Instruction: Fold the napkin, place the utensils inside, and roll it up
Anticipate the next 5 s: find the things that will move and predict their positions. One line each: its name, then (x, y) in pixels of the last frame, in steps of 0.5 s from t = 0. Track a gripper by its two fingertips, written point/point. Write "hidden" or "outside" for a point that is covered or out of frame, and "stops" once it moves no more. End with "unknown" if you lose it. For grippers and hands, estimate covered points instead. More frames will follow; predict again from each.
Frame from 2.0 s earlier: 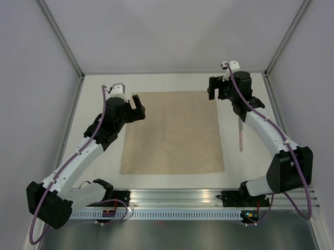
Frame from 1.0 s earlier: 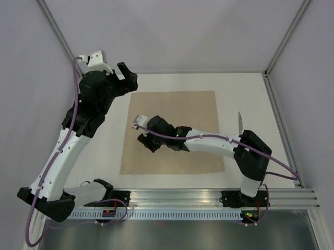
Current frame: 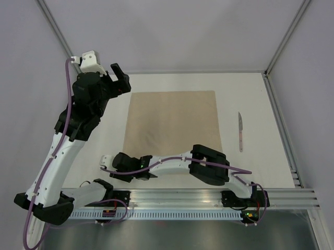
beige cloth napkin: (172, 133) (172, 133) (172, 133) (172, 134) (171, 134) (164, 139) (166, 137) (170, 135) (174, 131) (176, 130) (177, 129)
robot's left gripper: (107, 82)/(127, 76) (105, 81)/(126, 76) (105, 83)/(126, 77) (104, 83)/(125, 78) (103, 83)/(124, 78) (102, 83)/(123, 78) (100, 83)/(121, 76) (101, 77)/(122, 70) (106, 76)/(126, 70) (112, 78)/(131, 72) (115, 82)/(132, 76)
robot's right gripper: (121, 176)/(122, 170) (119, 174)/(121, 169) (119, 173)/(122, 168) (119, 173)/(121, 170) (120, 171)/(120, 171) (106, 172)/(106, 172) (118, 160)/(118, 160) (140, 114)/(140, 114) (163, 102)/(163, 102) (171, 102)/(171, 102) (180, 100)/(180, 100)

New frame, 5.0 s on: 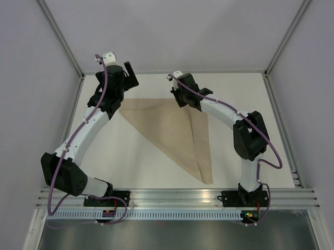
robot's left gripper: (115, 82)/(132, 76) (118, 86)/(134, 80) (119, 87)/(136, 81) (121, 88)/(137, 82) (121, 88)/(137, 83) (121, 89)/(137, 83) (121, 89)/(138, 84) (121, 89)/(138, 83) (121, 89)/(137, 83) (122, 90)/(138, 85) (125, 96)/(141, 91)
robot's right gripper: (180, 100)/(180, 100) (187, 94)/(187, 94) (193, 91)/(193, 91) (196, 91)/(196, 91) (198, 91)/(198, 91) (201, 92)/(201, 92) (202, 92)/(202, 92) (202, 91)/(202, 91) (203, 94)/(203, 94) (205, 98)/(208, 96) (216, 92)/(221, 90)

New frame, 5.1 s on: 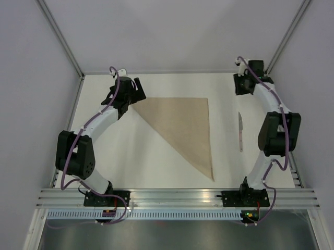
knife with pink handle: (241, 132) (241, 132) (241, 132) (241, 132) (242, 129) (227, 118) (187, 113) (162, 127) (161, 131) stops
robot's left gripper: (127, 98)/(142, 93) (132, 97)/(147, 92) (132, 96)/(147, 91) (132, 96)/(147, 91) (132, 96)/(147, 91) (129, 93)/(144, 87) (118, 85)/(134, 77) (115, 87)/(131, 79) stops
robot's right gripper: (236, 92)/(241, 91) (243, 132)/(250, 131) (239, 136)/(246, 136) (240, 137)/(246, 137) (244, 135)/(244, 135) (238, 116)/(238, 116) (185, 117)/(185, 117) (168, 130)/(168, 130) (165, 134)/(165, 134) stops

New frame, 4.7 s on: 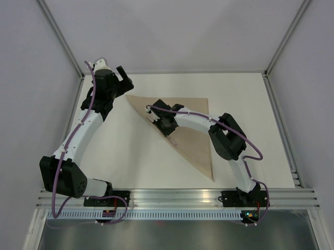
robot's left gripper: (114, 88)/(130, 81) (115, 89)/(130, 81) (115, 90)/(131, 82) (116, 91)/(131, 83) (110, 96)/(123, 87) (119, 99)/(127, 92) (123, 102)/(129, 96) (124, 100)/(128, 96) (126, 97)/(128, 95) (128, 97)/(128, 97) (139, 95)/(139, 95)
robot's right gripper: (166, 134)/(166, 134) (167, 135)/(167, 135) (167, 135)/(167, 135) (166, 136)/(167, 135) (163, 131)/(168, 128) (179, 102)/(185, 100) (185, 98)/(190, 97) (187, 97)/(192, 96) (189, 97)/(194, 96) stops

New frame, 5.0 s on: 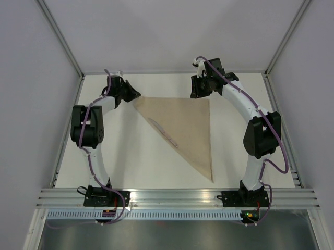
robot's left gripper: (141, 95)/(141, 95) (160, 115)/(160, 115) (168, 125)/(168, 125) (171, 131)/(171, 131) (173, 134)/(173, 134) (172, 135)/(175, 135) (172, 135)/(176, 135) (174, 137)/(175, 137) (174, 140)/(175, 141) (184, 133)/(191, 138) (192, 167)/(199, 179)
robot's right gripper: (192, 96)/(196, 95) (192, 97)/(196, 96) (194, 100)/(198, 99) (195, 100)/(199, 99) (196, 101)/(200, 100) (196, 101)/(200, 100) (196, 101)/(200, 100) (197, 103)/(200, 102) (197, 104)/(201, 103) (199, 97)/(203, 96) (224, 83)/(228, 83)

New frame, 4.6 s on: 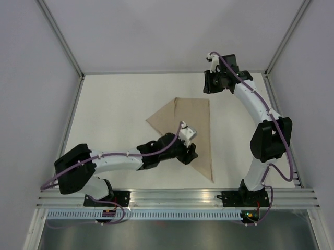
beige cloth napkin: (186, 130) (186, 130) (186, 130) (186, 130) (186, 130) (186, 130) (186, 129) (185, 128) (183, 125) (182, 123) (181, 121)
robot's left gripper: (191, 147)/(197, 154) (193, 169)/(200, 181) (202, 171)/(207, 183) (208, 173)/(211, 184) (210, 176)/(213, 185) (211, 176)/(214, 183) (211, 176)/(211, 176) (207, 152)/(207, 152) (188, 133)/(188, 133) (173, 122)/(173, 122) (164, 115)/(164, 115)
robot's right gripper: (204, 91)/(209, 90) (225, 86)/(229, 85) (229, 87)/(233, 87) (229, 87)/(233, 87) (229, 87)/(234, 87) (230, 88)/(234, 88) (230, 88)/(234, 88) (229, 88)/(234, 88) (229, 86)/(233, 86) (225, 87)/(229, 87) (219, 88)/(224, 88)

